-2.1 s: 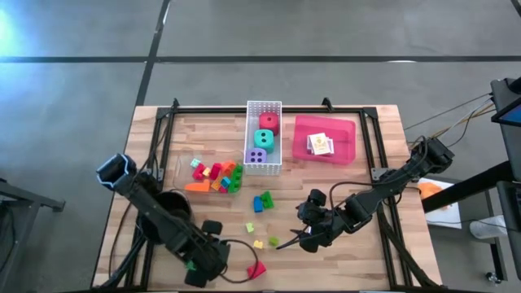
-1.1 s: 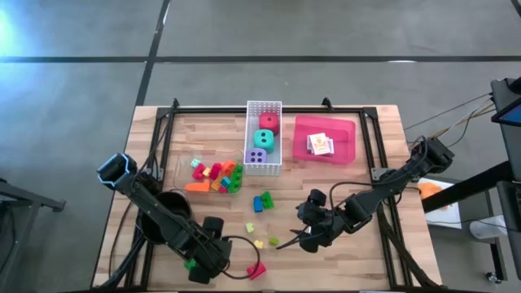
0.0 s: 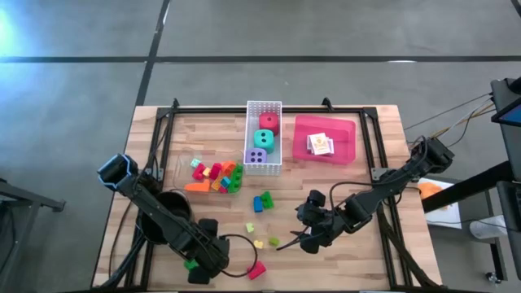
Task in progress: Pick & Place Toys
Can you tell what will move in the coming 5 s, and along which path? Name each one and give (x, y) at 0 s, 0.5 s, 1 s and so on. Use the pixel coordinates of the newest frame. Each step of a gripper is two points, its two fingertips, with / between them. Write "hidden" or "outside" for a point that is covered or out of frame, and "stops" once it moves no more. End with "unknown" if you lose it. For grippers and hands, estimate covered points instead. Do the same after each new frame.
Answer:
large green die: (196, 261) (196, 261) (196, 261) (196, 261) (197, 262) (198, 263) (199, 265) (204, 265) (217, 242) (236, 196) (245, 160)
robot's left gripper: (213, 243)/(209, 268) (211, 243)/(207, 268) (206, 244)/(201, 268) (205, 243)/(199, 266) (201, 251)/(197, 274) (203, 256)/(201, 269) (207, 259)/(206, 266) (209, 261)/(209, 266) (221, 239)/(220, 245) (236, 193)/(238, 199) (247, 153)/(249, 158)

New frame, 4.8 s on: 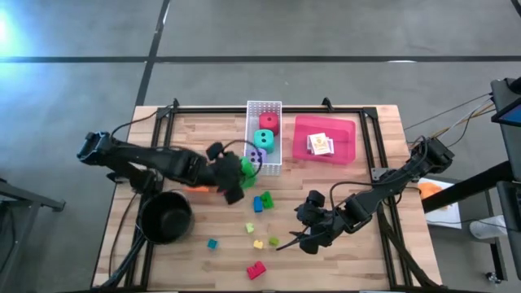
large green die: (243, 173) (247, 141) (259, 140) (263, 144) (262, 146) (261, 148) stops
robot's left gripper: (242, 168)/(244, 173) (246, 134)/(249, 139) (255, 132)/(258, 137) (262, 141)/(263, 146) (264, 148)/(264, 154) (262, 148)/(262, 155) (262, 147)/(263, 163) (260, 146)/(262, 163) (249, 167)/(253, 185) (230, 219)/(229, 234) (229, 233)/(227, 247)

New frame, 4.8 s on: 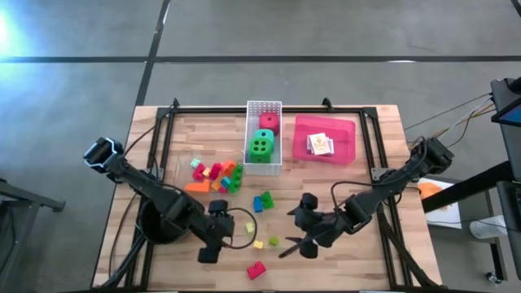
robot's left gripper: (230, 230)/(228, 245) (229, 233)/(226, 248) (224, 237)/(220, 250) (218, 239)/(213, 252) (216, 238)/(211, 251) (215, 239)/(210, 251) (214, 242)/(212, 249) (224, 226)/(222, 233) (220, 172)/(223, 178) (206, 172)/(210, 177) (208, 176)/(212, 181)

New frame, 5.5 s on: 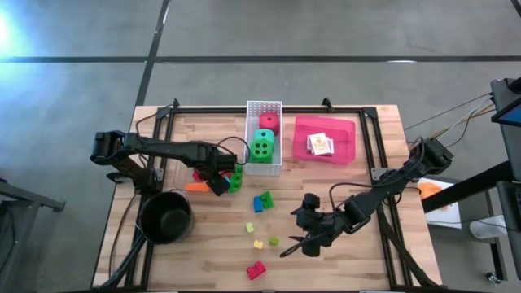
robot's left gripper: (208, 176)/(212, 180) (204, 178)/(208, 183) (203, 178)/(209, 184) (198, 175)/(210, 187) (210, 182)/(219, 196) (238, 215)/(239, 228) (253, 228)/(255, 244) (253, 228)/(256, 247) (248, 219)/(252, 238) stops

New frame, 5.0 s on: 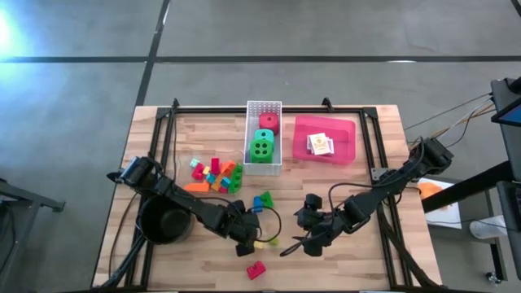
robot's left gripper: (249, 220)/(253, 238) (250, 223)/(253, 233) (252, 226)/(253, 233) (249, 222)/(250, 229) (231, 184)/(235, 190) (212, 167)/(217, 172) (205, 174)/(209, 178) (201, 177)/(205, 182) (201, 179)/(205, 183) (198, 176)/(210, 186) (199, 178)/(214, 189)

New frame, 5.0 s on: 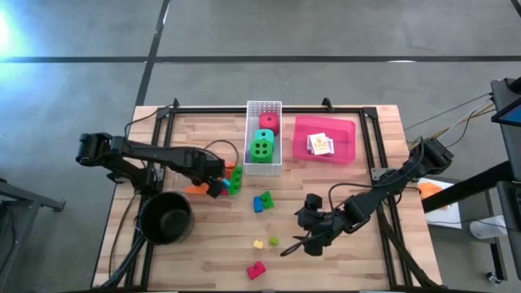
small pale green block: hidden hidden hidden hidden hidden (208, 172) (215, 169) (222, 171) (224, 170) hidden hidden
robot's left gripper: (199, 178)/(214, 189) (199, 176)/(214, 186) (202, 177)/(218, 187) (210, 178)/(226, 186) (216, 169)/(229, 177) (218, 169)/(230, 177) (217, 169)/(228, 180) (223, 167)/(231, 180) (226, 165)/(234, 179) stops
robot's right gripper: (293, 237)/(295, 215) (293, 237)/(295, 215) (293, 237)/(294, 216) (293, 237)/(294, 215) (268, 204)/(272, 189) (244, 159)/(244, 158) (230, 161)/(230, 161) (227, 164)/(227, 164) (224, 165)/(224, 165) (225, 170)/(225, 170) (222, 165)/(222, 165)

